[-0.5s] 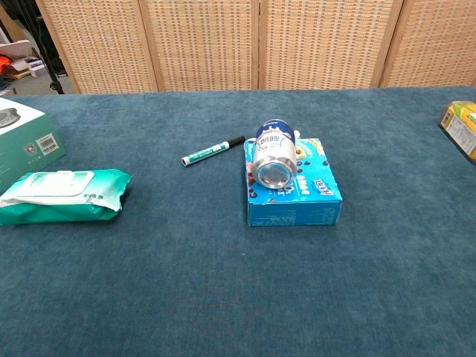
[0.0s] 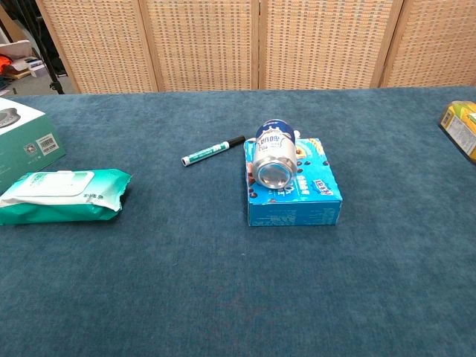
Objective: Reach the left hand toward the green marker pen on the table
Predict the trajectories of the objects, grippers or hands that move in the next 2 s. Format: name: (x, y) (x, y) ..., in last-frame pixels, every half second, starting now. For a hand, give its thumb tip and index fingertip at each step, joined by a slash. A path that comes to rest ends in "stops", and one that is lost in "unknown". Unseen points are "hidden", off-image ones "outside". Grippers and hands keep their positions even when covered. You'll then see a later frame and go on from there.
left robot hand: outside outside (116, 122)/(142, 88) (158, 155)/(177, 128) (167, 167)/(184, 144)

